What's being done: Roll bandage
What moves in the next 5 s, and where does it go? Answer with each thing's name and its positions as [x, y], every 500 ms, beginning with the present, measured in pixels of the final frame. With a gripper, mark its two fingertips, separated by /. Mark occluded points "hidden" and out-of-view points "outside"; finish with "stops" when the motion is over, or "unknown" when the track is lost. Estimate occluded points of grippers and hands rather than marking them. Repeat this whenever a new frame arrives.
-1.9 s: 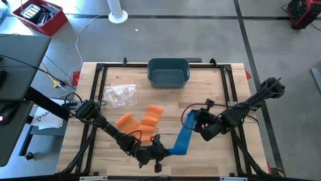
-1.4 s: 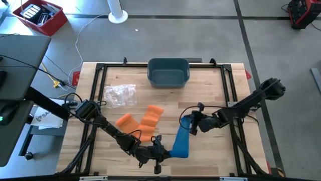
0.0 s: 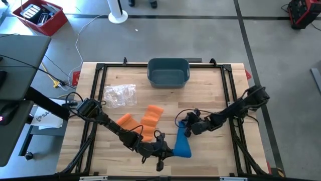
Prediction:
blue elastic band: [182, 143] [181, 147] [181, 154] [183, 150] [181, 139] [178, 136] [176, 136] [177, 141] [182, 147] stops
robot's left gripper: [177, 155]/[177, 155] [176, 156]/[176, 156] [177, 159]/[177, 159] [178, 153]/[178, 154] [179, 135]/[179, 136] [175, 132]/[176, 133] [173, 135]/[174, 135] [168, 134]/[168, 134] [170, 138]/[170, 139] [174, 150]/[174, 150] [176, 158]/[176, 158]
robot's right gripper: [181, 121]/[182, 121] [181, 127]/[183, 122] [184, 134]/[185, 127] [195, 147]/[194, 140] [195, 160]/[193, 152] [180, 157]/[179, 150] [177, 148]/[176, 143] [185, 160]/[185, 160] [197, 165]/[197, 165] [199, 156]/[199, 156] [185, 132]/[185, 132]

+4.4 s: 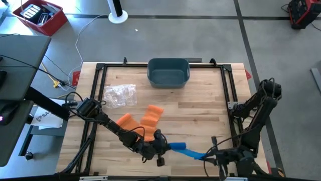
blue elastic band: [185, 150] [184, 148] [182, 144] [181, 143] [183, 146] [185, 149] [185, 155] [184, 156] [183, 159] [186, 159] [188, 155]
robot's left gripper: [173, 147]/[173, 147] [175, 158]/[175, 158] [176, 149]/[176, 149] [171, 132]/[171, 132] [173, 130]/[173, 130] [178, 148]/[178, 148] [178, 159]/[178, 160] [177, 159]/[177, 160] [177, 158]/[177, 159] [179, 160]/[179, 161] [182, 153]/[182, 153]
robot's right gripper: [199, 159]/[199, 159] [186, 137]/[186, 137] [186, 136]/[186, 136] [194, 177]/[194, 177] [192, 174]/[192, 174] [190, 149]/[190, 149] [185, 142]/[185, 142] [181, 146]/[181, 142] [190, 147]/[190, 141] [203, 176]/[202, 169] [206, 177]/[206, 172]

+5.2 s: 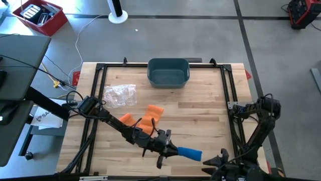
blue elastic band: [190, 154] [189, 154] [189, 152] [188, 152] [195, 155] [202, 157] [205, 160] [204, 159] [203, 158] [200, 154] [195, 151]
robot's left gripper: [183, 153]/[182, 154] [183, 153]/[182, 153] [183, 152]/[183, 152] [181, 150]/[181, 154] [172, 144]/[172, 148] [172, 153]/[172, 158] [182, 170]/[182, 174] [190, 165]/[190, 171] [192, 165]/[192, 170] [194, 157]/[193, 162] [192, 151]/[193, 155]
robot's right gripper: [203, 170]/[203, 164] [196, 164]/[198, 157] [192, 159]/[194, 153] [193, 156]/[193, 156] [195, 153]/[195, 153] [205, 157]/[205, 157] [213, 160]/[213, 160] [212, 160]/[212, 160] [210, 157]/[210, 157] [207, 154]/[206, 154] [202, 152]/[202, 152]

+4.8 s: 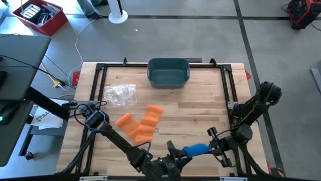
blue elastic band: [196, 150] [192, 149] [184, 138] [191, 142] [185, 134] [184, 132] [181, 135] [181, 139] [180, 138] [179, 140] [181, 142]
robot's left gripper: [192, 151]/[193, 156] [189, 150]/[189, 151] [178, 138]/[178, 138] [188, 141]/[188, 142] [179, 131]/[179, 131] [179, 131]/[179, 131] [175, 128]/[175, 128] [174, 128]/[175, 129] [175, 130]/[175, 130] [176, 138]/[176, 138] [177, 143]/[177, 144]
robot's right gripper: [203, 152]/[203, 152] [198, 151]/[198, 149] [196, 149]/[195, 143] [196, 163]/[195, 157] [188, 150]/[188, 144] [181, 140]/[181, 136] [183, 151]/[183, 151] [183, 161]/[183, 161] [179, 148]/[179, 148] [183, 143]/[183, 143] [185, 136]/[185, 136]

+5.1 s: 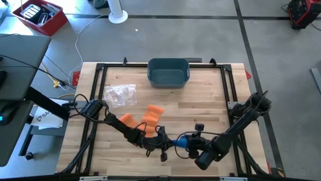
blue elastic band: [181, 143] [182, 145] [182, 148] [179, 159] [180, 155] [180, 149] [183, 145] stops
robot's left gripper: [177, 144]/[177, 144] [177, 147]/[177, 147] [176, 152]/[176, 152] [174, 157]/[174, 157] [175, 153]/[175, 153] [176, 150]/[176, 150] [179, 137]/[179, 137] [179, 131]/[179, 132] [177, 136]/[177, 137] [177, 141]/[177, 141] [178, 150]/[178, 150]
robot's right gripper: [185, 135]/[185, 135] [181, 138]/[181, 138] [184, 135]/[184, 135] [184, 141]/[185, 135] [185, 159]/[185, 153] [178, 156]/[178, 154] [181, 166]/[181, 166] [180, 167]/[180, 167] [187, 161]/[187, 161] [182, 141]/[182, 141] [181, 139]/[181, 139]

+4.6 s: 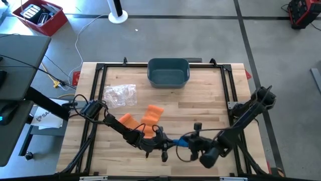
robot's left gripper: [178, 143]/[178, 143] [178, 151]/[178, 151] [178, 151]/[178, 151] [179, 148]/[179, 148] [179, 148]/[179, 148] [179, 148]/[179, 148] [179, 147]/[179, 148] [179, 147]/[179, 148] [179, 147]/[179, 148] [179, 146]/[179, 146] [179, 144]/[179, 145]
robot's right gripper: [181, 137]/[181, 137] [181, 139]/[181, 139] [178, 140]/[178, 135] [181, 137]/[181, 130] [180, 138]/[180, 131] [181, 133]/[181, 126] [185, 144]/[184, 140] [182, 143]/[182, 143] [188, 135]/[188, 135] [192, 153]/[190, 145] [184, 149]/[184, 142]

